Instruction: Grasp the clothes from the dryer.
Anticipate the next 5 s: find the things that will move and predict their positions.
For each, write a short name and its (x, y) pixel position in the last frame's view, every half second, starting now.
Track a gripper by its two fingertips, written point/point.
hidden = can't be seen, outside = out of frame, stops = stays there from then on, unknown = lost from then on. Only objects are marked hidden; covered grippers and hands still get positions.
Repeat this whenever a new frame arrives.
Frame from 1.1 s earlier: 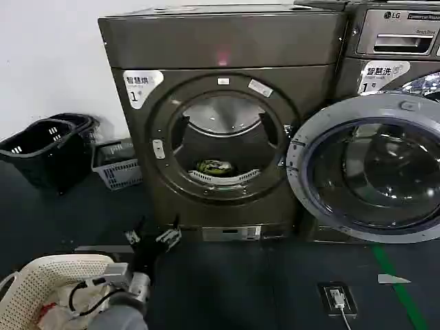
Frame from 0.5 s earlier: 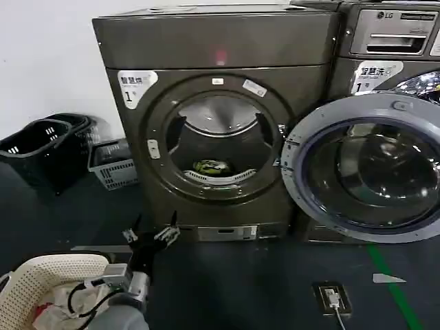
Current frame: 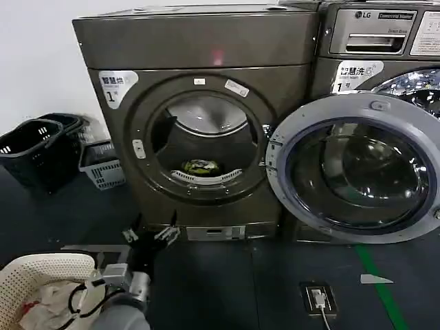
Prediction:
yellow patterned garment: (200, 167) (193, 167) (187, 168) (186, 173) (186, 181) (182, 190) (181, 199) stops
black two-finger gripper: (141, 213)/(175, 210) (142, 213)/(177, 210) (143, 211)/(178, 210) (145, 207)/(180, 208) (146, 205)/(181, 204) (145, 205)/(180, 204) (145, 205)/(180, 204) (153, 184)/(186, 183) (169, 157)/(197, 159) (194, 166)/(213, 182) (190, 186)/(197, 203)

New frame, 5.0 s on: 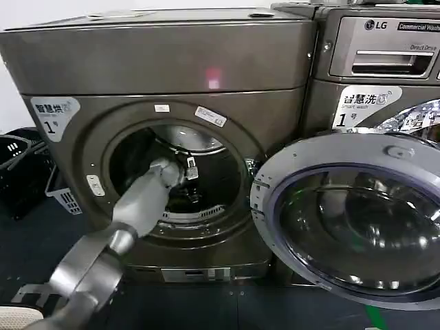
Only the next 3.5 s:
yellow patterned garment: (181, 199) (181, 199) (183, 200) (184, 200) (191, 195) (199, 189) (198, 159) (186, 155)
black two-finger gripper: (190, 186)/(197, 203) (182, 190)/(188, 206) (181, 192)/(185, 206) (180, 194)/(185, 204) (188, 189)/(193, 197) (196, 184)/(201, 189) (192, 151)/(197, 153) (176, 155)/(181, 155)

